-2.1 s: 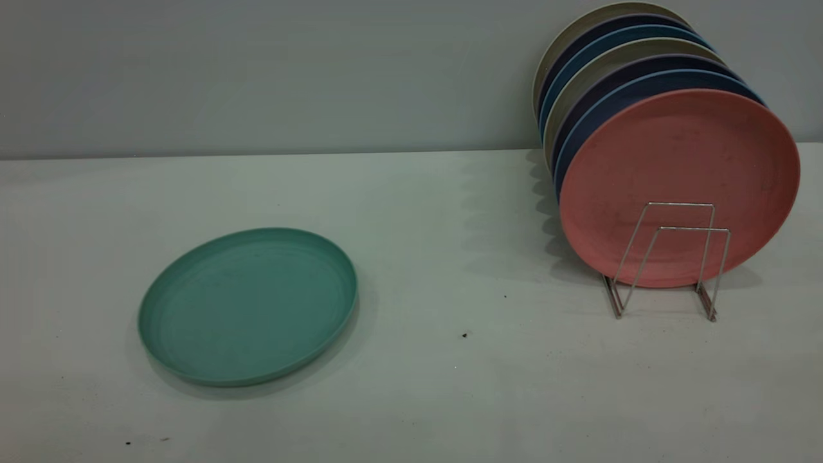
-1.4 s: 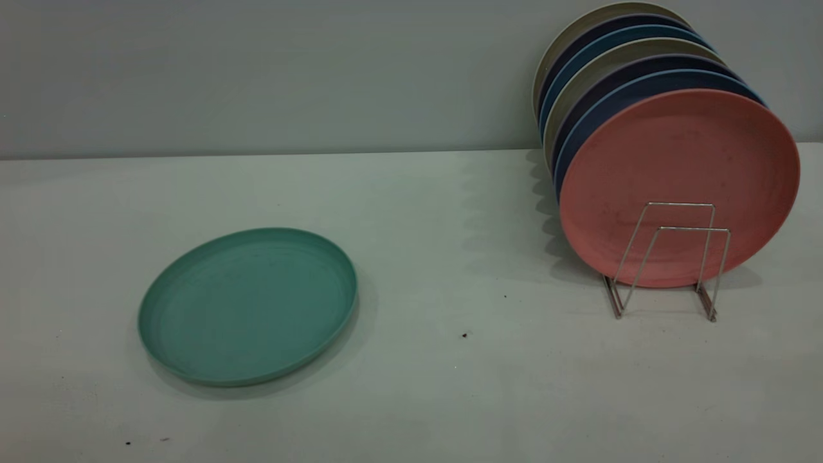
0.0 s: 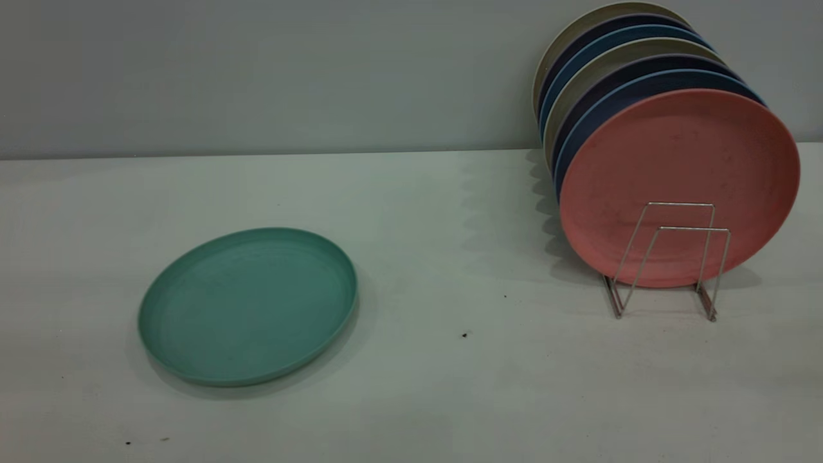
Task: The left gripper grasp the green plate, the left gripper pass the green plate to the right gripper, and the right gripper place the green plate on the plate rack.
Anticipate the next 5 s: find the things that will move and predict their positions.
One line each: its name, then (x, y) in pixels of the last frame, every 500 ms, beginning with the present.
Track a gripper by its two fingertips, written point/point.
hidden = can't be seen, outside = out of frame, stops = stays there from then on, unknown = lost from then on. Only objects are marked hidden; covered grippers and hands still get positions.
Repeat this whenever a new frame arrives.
green plate: (248, 306) (248, 306) (248, 306) (248, 306) (254, 306) (259, 305) (284, 276) (324, 241) (399, 245) (471, 266) (516, 274)
robot's left gripper: outside outside/(36, 265) (85, 305)/(133, 281) (127, 324)/(165, 295) (145, 346)/(179, 317) (163, 345)/(169, 340) (173, 313)/(174, 313) (225, 233)/(226, 233) (296, 231)/(297, 231) (354, 252)/(355, 251) (396, 260)/(397, 260)
robot's right gripper: outside outside outside outside outside outside outside (719, 197)/(751, 203) (622, 227)/(646, 234) (610, 223)/(633, 230) (612, 224)/(635, 231)

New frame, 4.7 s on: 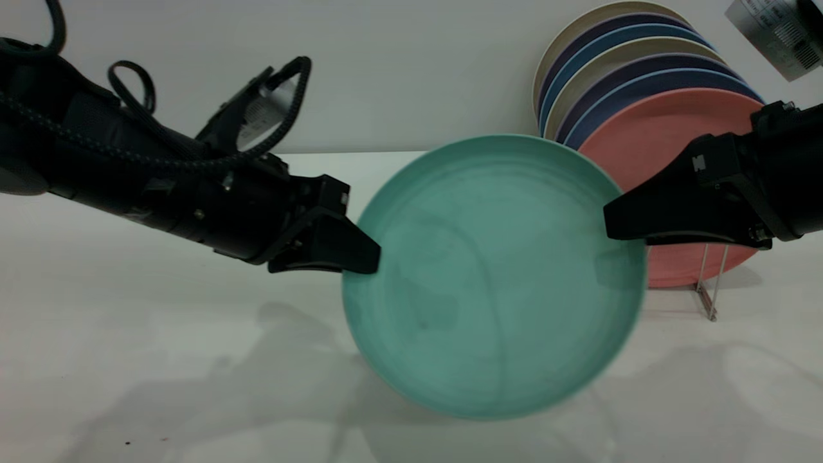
green plate: (495, 277) (526, 273) (532, 274) (538, 279) (572, 304) (632, 278) (691, 190) (733, 113) (732, 79) (727, 94) (714, 114)
robot's left gripper: (376, 260)/(377, 260) (399, 259)/(400, 259) (405, 254)/(414, 250) (402, 273)/(438, 246) (244, 316)/(276, 296) (151, 379)/(200, 364) (147, 374)/(196, 361) (145, 368)/(195, 356) stops
robot's right gripper: (610, 223)/(633, 230) (614, 224)/(633, 231) (633, 238)/(636, 239) (634, 238)/(636, 239) (641, 247)/(644, 247) (704, 199)/(706, 196) (774, 104)/(774, 101) outside outside outside (744, 19)/(744, 15)

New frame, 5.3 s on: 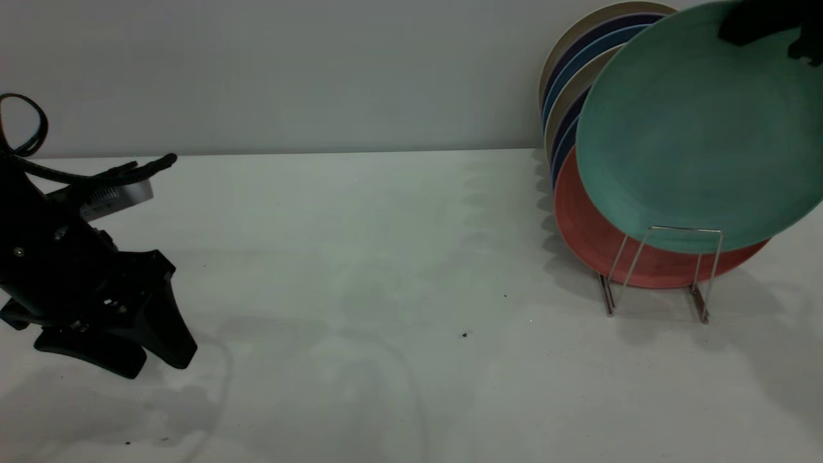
green plate: (706, 126) (702, 138) (698, 150) (690, 186) (680, 213) stops
robot's left gripper: (142, 367)/(189, 357) (142, 367)/(189, 357) (142, 367)/(190, 358) (142, 369)/(190, 358) (144, 361)/(191, 350) (4, 239)/(65, 242) outside outside outside outside outside
robot's right gripper: (732, 40)/(732, 36) (726, 52)/(726, 47) (724, 70)/(724, 61) (714, 88)/(717, 64) (713, 137)/(723, 123) outside outside outside outside outside outside

